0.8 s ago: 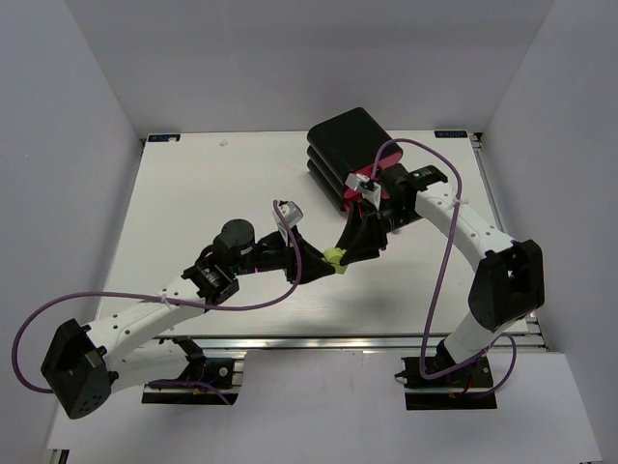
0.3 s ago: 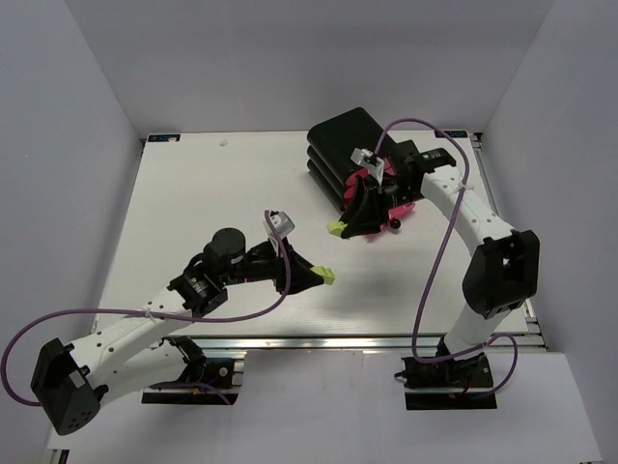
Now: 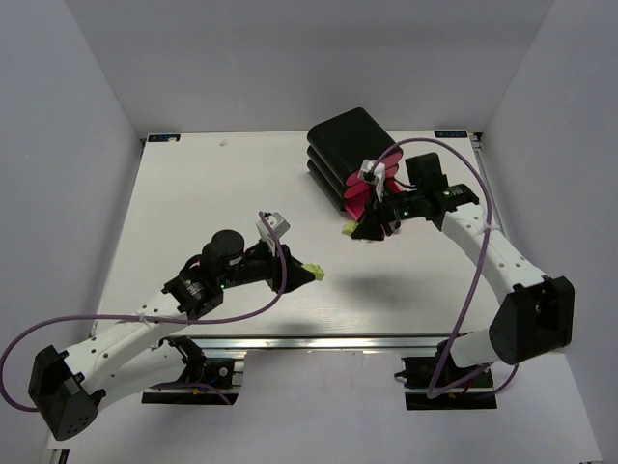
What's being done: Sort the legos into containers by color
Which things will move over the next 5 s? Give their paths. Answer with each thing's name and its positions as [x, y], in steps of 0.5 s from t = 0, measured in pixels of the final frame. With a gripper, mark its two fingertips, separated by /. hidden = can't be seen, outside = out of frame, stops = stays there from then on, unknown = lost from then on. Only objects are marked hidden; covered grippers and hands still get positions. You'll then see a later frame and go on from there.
lime green lego brick: [313, 272] [308, 264] [331, 247] hidden hidden hidden [360, 206] [360, 206] hidden hidden hidden
lime green lego brick: [350, 228] [370, 210] [371, 221] [371, 223] [371, 223] [371, 223] [371, 223] [371, 223] [361, 211] [352, 202] hidden
pink drawer with black knob: [378, 207] [378, 207] [378, 207] [378, 207] [378, 207] [378, 207] [378, 207] [378, 207] [368, 196] [359, 186] [353, 180]
robot's left gripper: [308, 269]/[314, 276] [299, 263]/[307, 269] [321, 248]/[329, 252] [356, 222]/[365, 224] [374, 203]/[384, 204] [371, 198]/[386, 200] [283, 214]/[297, 219] [240, 231]/[260, 237] [235, 231]/[255, 236] stops
robot's right gripper: [351, 234]/[354, 226] [374, 210]/[382, 203] [370, 211]/[382, 201] [418, 185]/[418, 185] [425, 195]/[425, 195] [420, 207]/[420, 207] [411, 222]/[411, 222] [407, 214]/[408, 214] [389, 208]/[397, 212] [381, 197]/[390, 203] [376, 189]/[387, 199]

